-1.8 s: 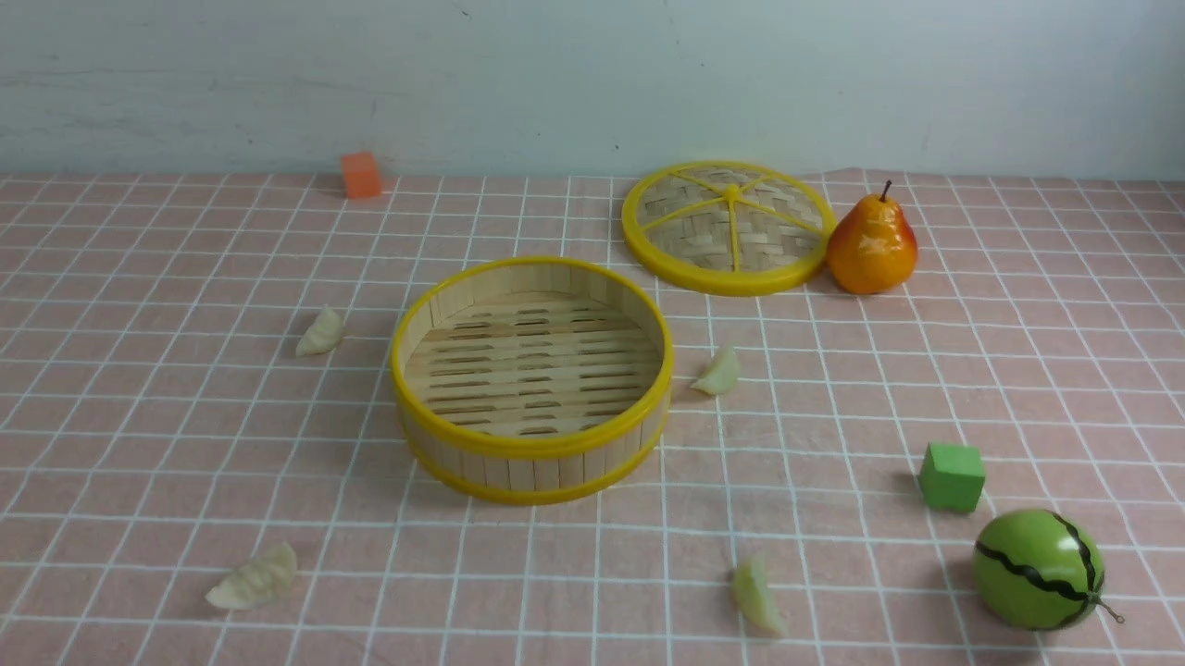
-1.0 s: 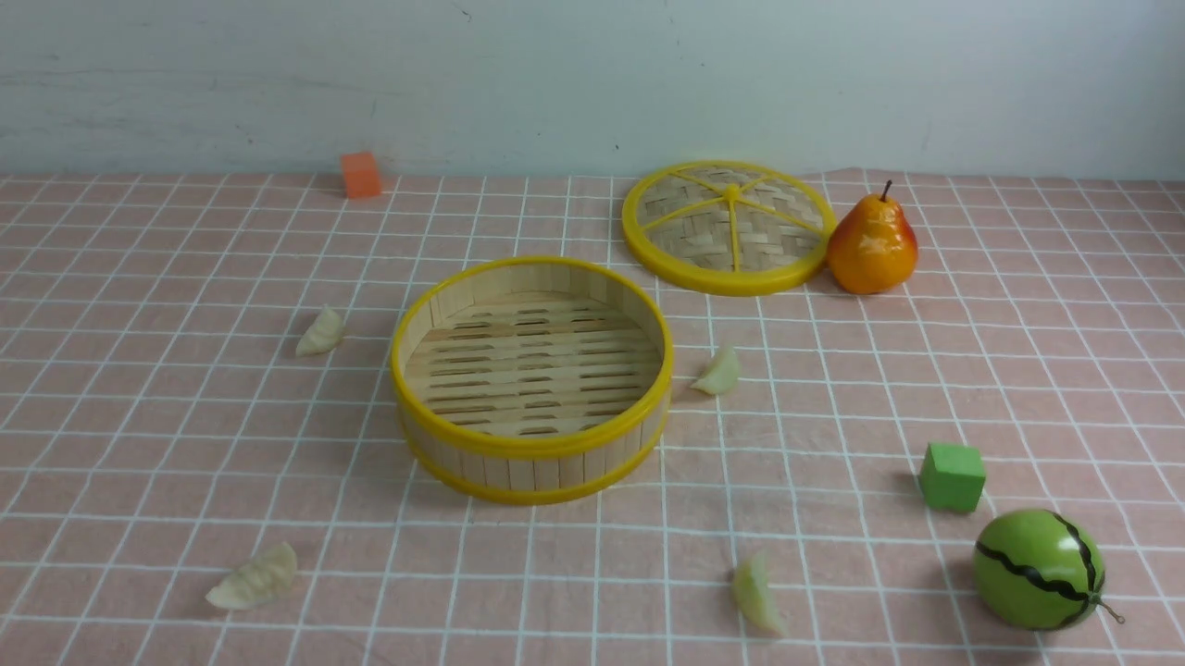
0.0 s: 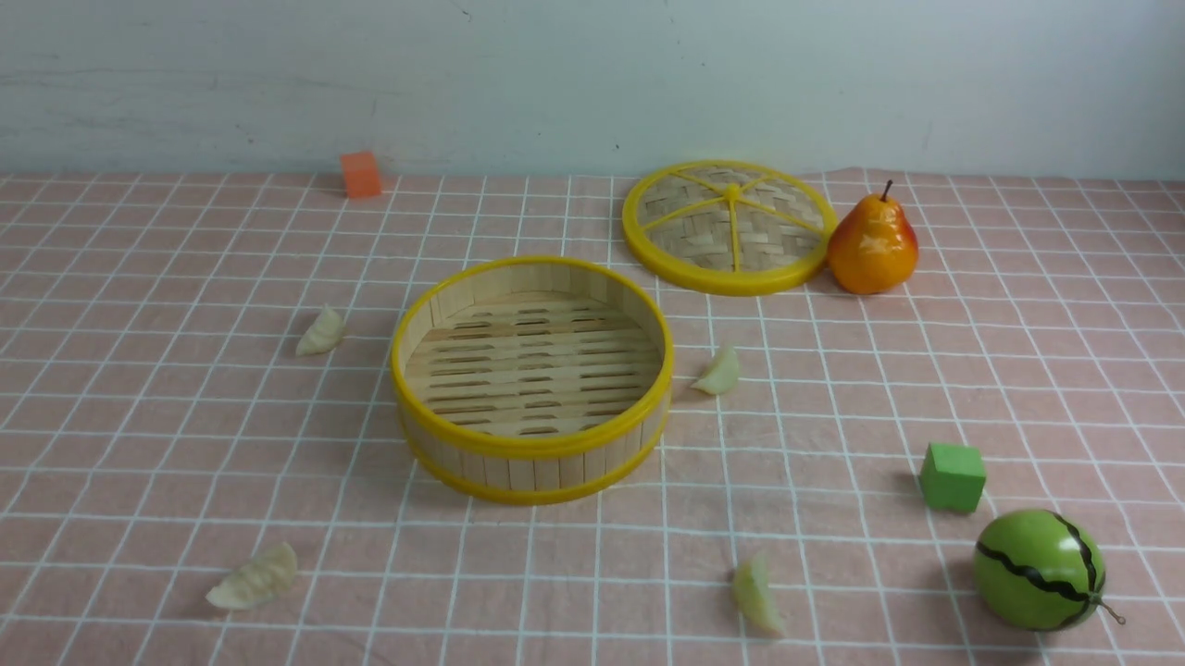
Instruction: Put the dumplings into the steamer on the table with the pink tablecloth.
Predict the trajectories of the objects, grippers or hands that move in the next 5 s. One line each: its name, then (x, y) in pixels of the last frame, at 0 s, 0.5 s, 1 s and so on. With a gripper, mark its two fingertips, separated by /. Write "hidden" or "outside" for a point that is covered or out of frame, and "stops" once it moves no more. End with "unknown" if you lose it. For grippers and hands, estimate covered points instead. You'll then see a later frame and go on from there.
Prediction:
white dumpling: (320, 333) (320, 333) (320, 333) (320, 333) hidden (407, 281) (493, 355) (496, 353) (496, 353) (496, 353) hidden
white dumpling: (255, 579) (255, 579) (255, 579) (255, 579) (255, 579) (255, 579) (255, 579) (254, 575) (275, 530) (421, 387) (500, 416)
robot's left gripper: outside outside (149, 266)/(150, 266) (257, 254)/(307, 249) (318, 326)/(346, 329) (456, 238)/(480, 241) (466, 336)/(523, 342) (279, 483)/(339, 509) (264, 553)/(295, 569) (387, 377)/(412, 383) (508, 402)/(530, 408)
robot's right gripper: outside outside outside (1012, 487)/(1016, 485) (1005, 475)/(1011, 472) (993, 470)/(1002, 467) (978, 467)/(988, 465) (973, 480)/(984, 478) (971, 491)/(984, 489) (968, 485)/(983, 483) (971, 499)/(987, 496)

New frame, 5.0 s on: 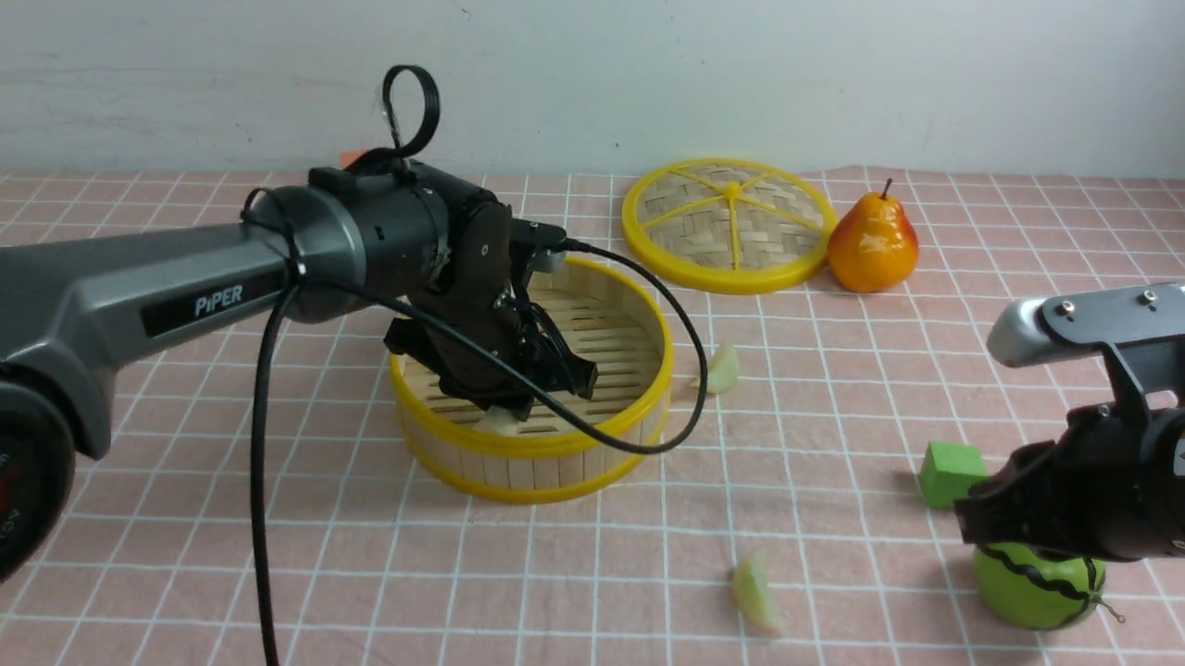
pale green dumpling: (718, 372) (718, 372) (718, 372) (721, 371) (724, 370) hidden hidden hidden (580, 333) (580, 333) hidden
pale green dumpling: (755, 594) (755, 594) (755, 594) (755, 594) (755, 594) (755, 594) (755, 594) (755, 594) (732, 537) (673, 395) (598, 384)
robot's left gripper: (508, 402)/(530, 408) (455, 214)/(503, 221) (149, 608)/(149, 608) outside outside outside outside outside outside outside outside
robot's right gripper: (971, 499)/(987, 496) (846, 428)/(890, 421) (721, 337)/(773, 339) (726, 358)/(731, 357) (714, 362)/(747, 358) (720, 345)/(746, 339) (563, 331)/(587, 319) (612, 307)/(680, 271) (711, 596)/(766, 565) (704, 489)/(729, 474) (563, 395)/(588, 382)

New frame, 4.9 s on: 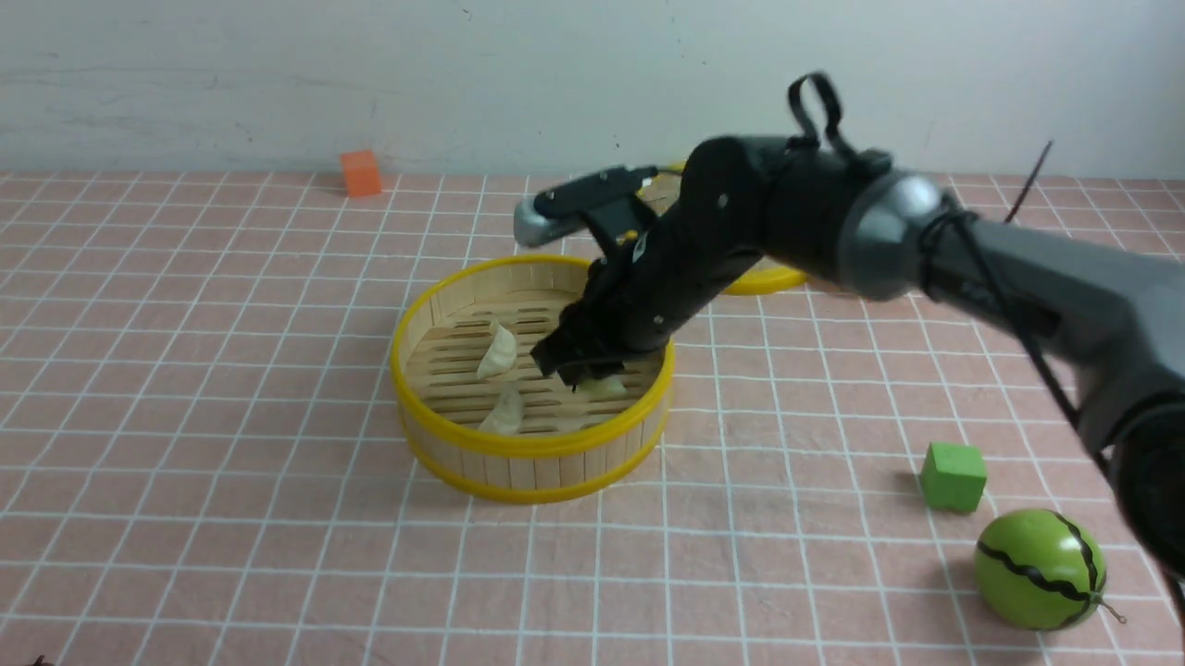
robot's right gripper: (563, 371)/(587, 359) (650, 267)/(698, 241) (1035, 211)/(1035, 211) (1057, 636)/(1058, 635) outside outside outside stops

